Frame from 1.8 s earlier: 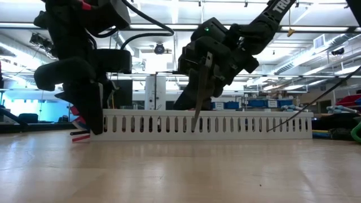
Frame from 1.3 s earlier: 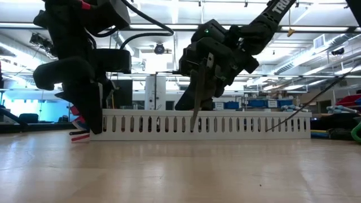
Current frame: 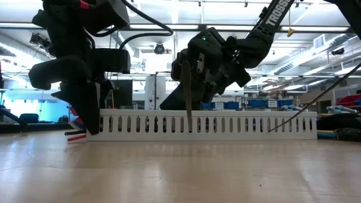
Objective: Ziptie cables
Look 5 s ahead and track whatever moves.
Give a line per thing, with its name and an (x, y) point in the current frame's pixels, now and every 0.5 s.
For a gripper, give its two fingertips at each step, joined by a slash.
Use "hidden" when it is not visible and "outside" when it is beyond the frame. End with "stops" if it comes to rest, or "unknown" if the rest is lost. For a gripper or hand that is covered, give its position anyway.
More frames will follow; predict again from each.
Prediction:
black zip tie: (188, 98) (196, 97) (205, 95) (209, 94) (209, 94) (201, 97) (182, 105) (166, 112) stops
black zip tie: (314, 101) (315, 104) (317, 106) (318, 107) (318, 107) (306, 107) (278, 108) (253, 108) (245, 107) stops
robot's left gripper: (106, 131)/(99, 134) (105, 111)/(91, 110) (111, 47)/(109, 33) (138, 37)/(136, 4) (126, 76)/(120, 66) (119, 144)/(119, 144) (125, 141)/(125, 141) (135, 125)/(135, 125) (153, 90)/(153, 90) (146, 31)/(146, 31) (116, 15)/(116, 15)
robot's right gripper: (167, 119)/(167, 120) (167, 120)/(167, 120) (162, 76)/(162, 76) (245, 22)/(245, 22) (330, 81)/(330, 81) (321, 126)/(321, 126) (276, 135)/(276, 135) (250, 130)/(250, 130) (234, 96)/(234, 96) (241, 14)/(241, 14) outside

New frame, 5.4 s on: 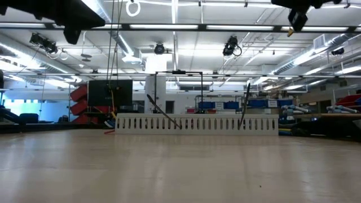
robot's left gripper: (107, 23)/(107, 23) (112, 29)/(112, 29) (108, 31)/(108, 31) (101, 12)/(101, 12) (95, 15)/(95, 15) (93, 18)/(93, 18) stops
robot's right gripper: outside (286, 25)/(286, 25) (288, 44)/(288, 44) (289, 48)/(289, 48) (291, 45)/(291, 46) (289, 51)/(289, 51) (289, 51)/(289, 52) (289, 51)/(289, 52) (294, 47)/(293, 47) stops

